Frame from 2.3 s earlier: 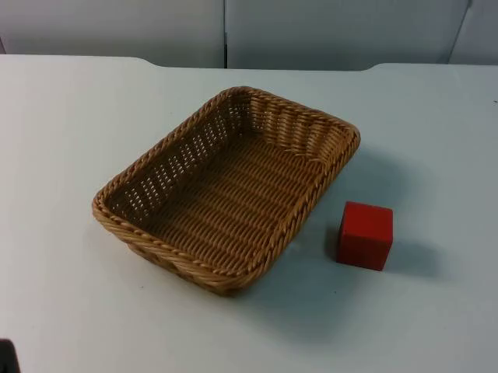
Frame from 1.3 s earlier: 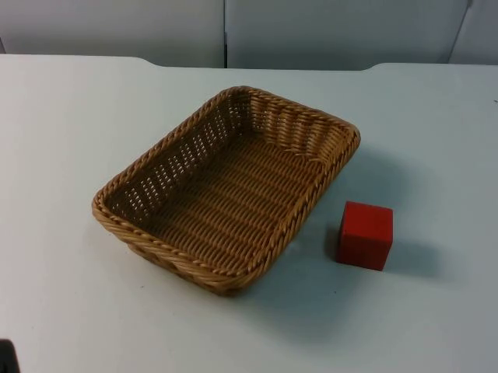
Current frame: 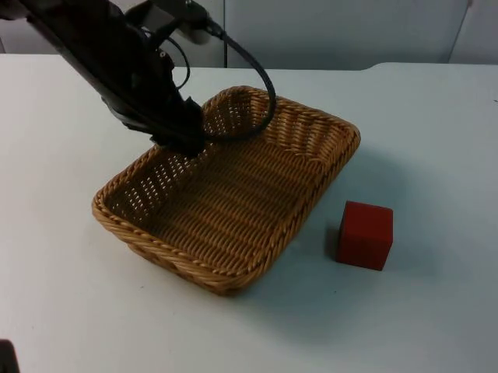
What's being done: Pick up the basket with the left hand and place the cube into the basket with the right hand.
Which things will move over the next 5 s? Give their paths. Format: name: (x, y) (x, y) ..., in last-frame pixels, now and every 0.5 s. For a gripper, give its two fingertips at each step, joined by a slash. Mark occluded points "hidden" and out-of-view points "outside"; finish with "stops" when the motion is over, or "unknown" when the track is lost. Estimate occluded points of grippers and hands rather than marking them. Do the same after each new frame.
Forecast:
brown wicker basket: (226, 190) (228, 190) (217, 164) (202, 133) (186, 109) (172, 118) (184, 123) stops
left gripper: (193, 157)/(162, 145) (196, 184)/(166, 172) (180, 162)/(156, 153) (159, 129)/(141, 122) (137, 105)/(124, 101) (120, 119)/(107, 114) (133, 124)/(119, 119) stops

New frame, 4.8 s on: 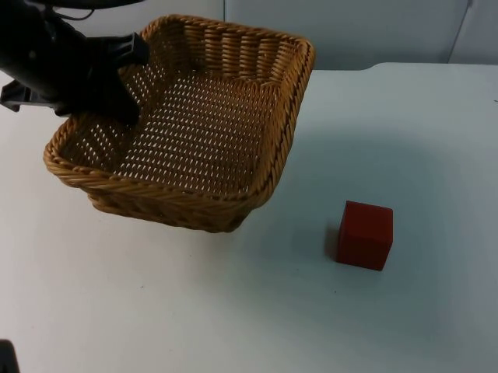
brown wicker basket: (184, 124) (184, 124) (184, 124) (184, 124) (184, 124) (184, 124) (184, 124) (184, 125) (182, 122) (190, 125) (215, 179)
red cube: (365, 235) (365, 235) (365, 235) (365, 235) (395, 164) (370, 50) (269, 59) (216, 119) (221, 133) (227, 134) (249, 187)
left gripper: (133, 125)/(120, 120) (133, 125)/(120, 120) (133, 125)/(120, 120) (133, 125)/(120, 120) (133, 125)/(120, 120) (133, 125)/(120, 120) (133, 125)/(120, 120) (133, 125)/(120, 121) (131, 122)/(118, 117) (137, 126)/(124, 122) (169, 157)/(149, 153)
right gripper: outside outside outside (363, 257)/(374, 217) (388, 181)/(402, 145) outside outside (199, 95)/(225, 81) outside outside outside

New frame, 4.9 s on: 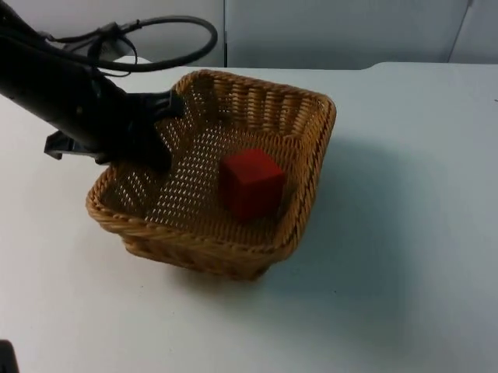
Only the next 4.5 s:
brown wicker basket: (216, 176) (215, 190) (214, 198) stops
red cube: (251, 183) (242, 198) (237, 207) stops
left gripper: (166, 171)/(153, 166) (179, 119)/(138, 115) (187, 88)/(130, 84) outside outside outside outside outside outside outside

